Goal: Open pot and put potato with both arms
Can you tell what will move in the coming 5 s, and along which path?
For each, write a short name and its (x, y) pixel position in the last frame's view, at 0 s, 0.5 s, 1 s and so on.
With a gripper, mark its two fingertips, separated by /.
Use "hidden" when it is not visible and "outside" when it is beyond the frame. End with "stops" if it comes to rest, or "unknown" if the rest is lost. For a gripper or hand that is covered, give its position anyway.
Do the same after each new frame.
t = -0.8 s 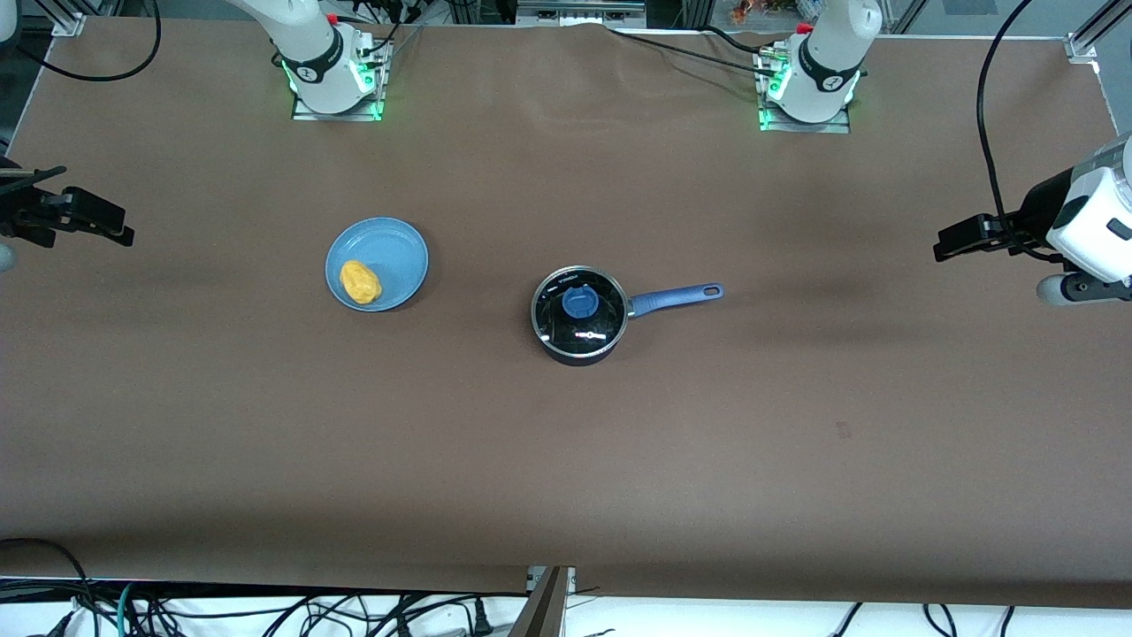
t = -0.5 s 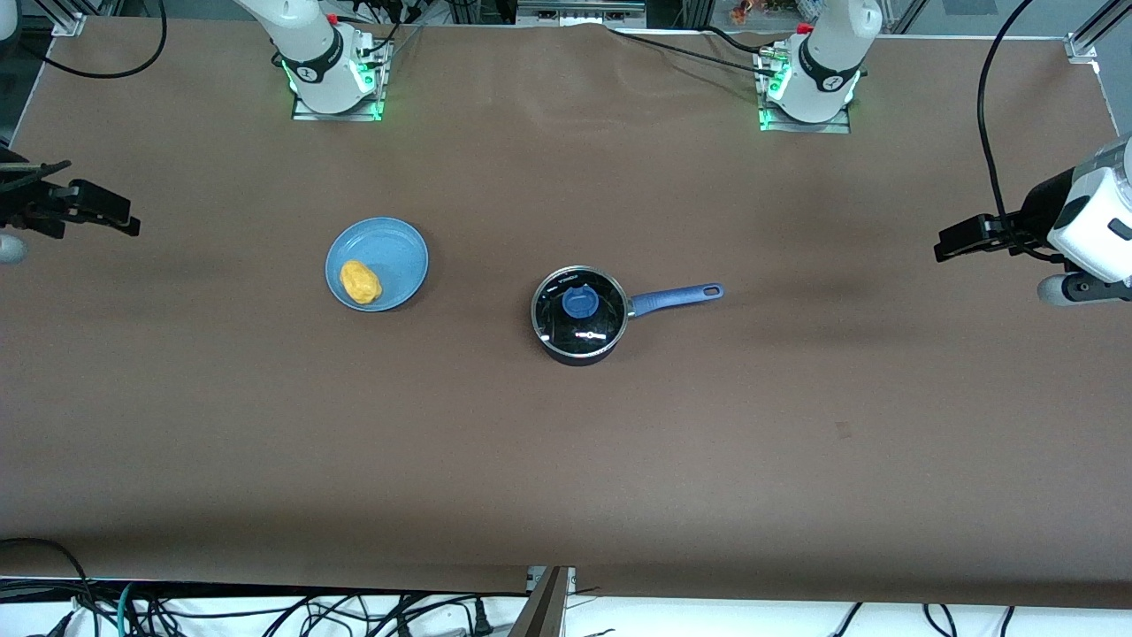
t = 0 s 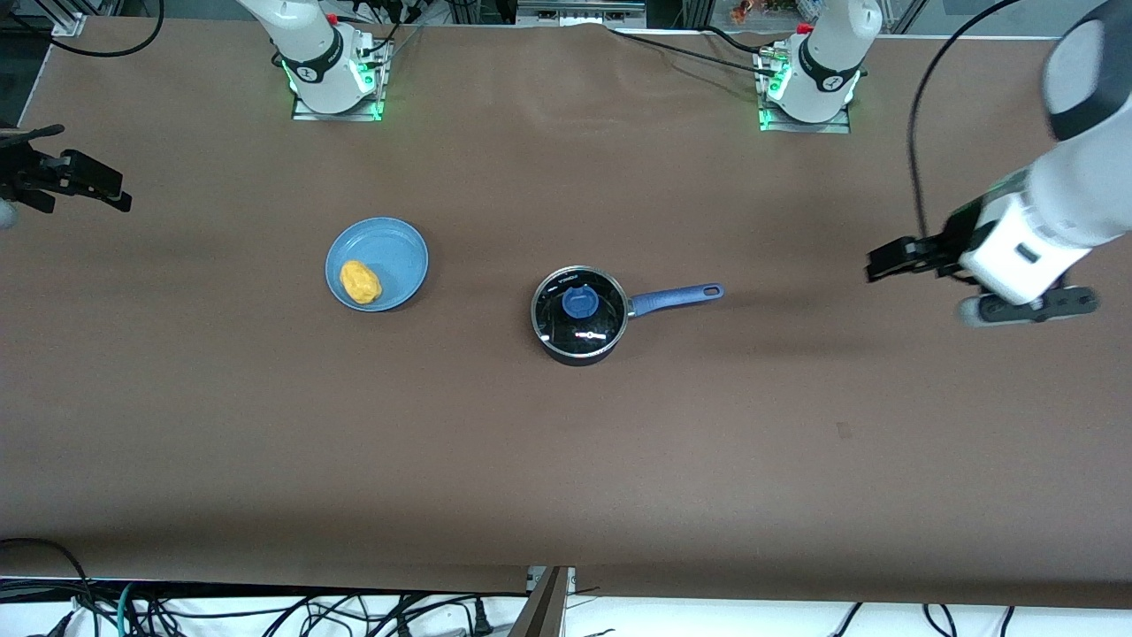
glass lid with blue knob: (578, 310) (578, 310) (578, 310) (578, 310) (578, 310) (578, 310) (585, 316) (697, 356) (831, 369) (845, 385) (848, 395)
robot's left gripper: (866, 276)/(929, 270) (666, 324)/(721, 314) (572, 323)/(624, 314) (560, 315)/(610, 307) (558, 310)/(605, 303) (562, 309)/(596, 304) (567, 312)/(601, 305) (690, 352)/(728, 350) (824, 372)/(861, 372) (855, 385)/(889, 387) (838, 397)/(870, 399)
robot's right gripper: (55, 207)/(126, 206) (49, 207)/(122, 207) (51, 203)/(123, 204) (52, 203)/(124, 204) (52, 203)/(124, 204) (52, 203)/(124, 204) (80, 191)/(149, 190) (164, 211)/(227, 199) (268, 261)/(320, 241) (311, 274)/(355, 253) (341, 290)/(381, 267)

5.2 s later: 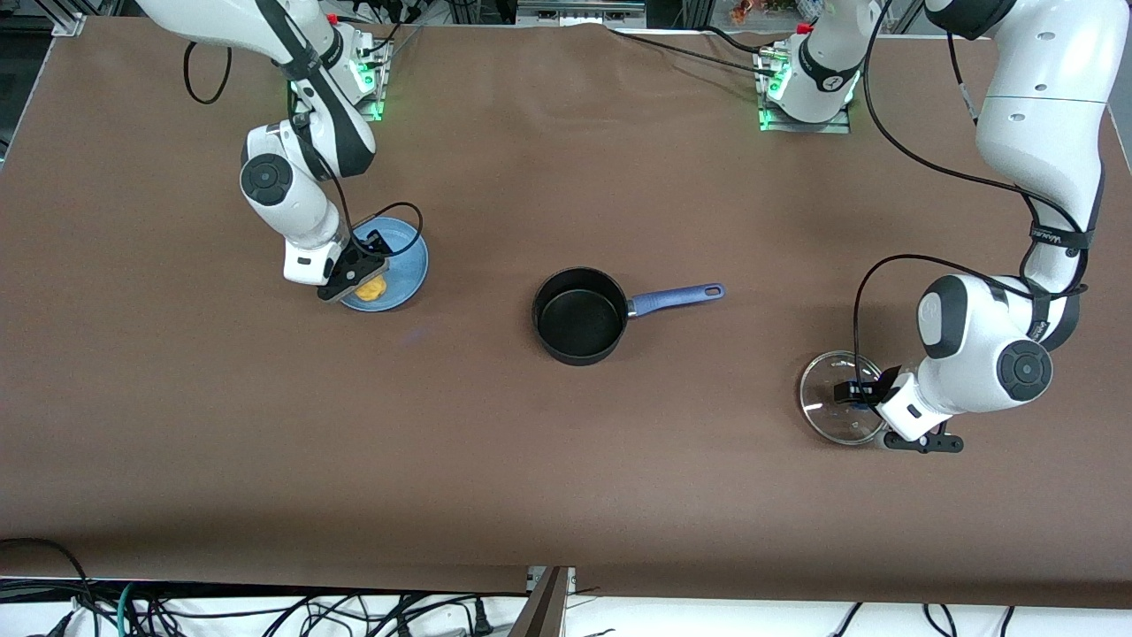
yellow potato: (366, 281) (361, 277) (361, 263) (477, 286) (553, 313) (573, 318) (578, 318) (588, 311) stops
robot's left gripper: (837, 398)/(869, 400) (829, 397)/(875, 401) (828, 398)/(875, 401) (852, 388)/(903, 391) (898, 334)/(958, 332) (940, 248)/(1011, 244) (940, 239)/(1006, 234) stops
robot's right gripper: (346, 290)/(381, 269) (346, 287)/(373, 270) (337, 269)/(370, 255) (462, 284)/(497, 281) (539, 310)/(572, 309) (562, 311)/(593, 311) (562, 311)/(592, 312) (556, 310)/(601, 310) (517, 311)/(568, 315) (378, 295)/(440, 302) (245, 273)/(308, 277)

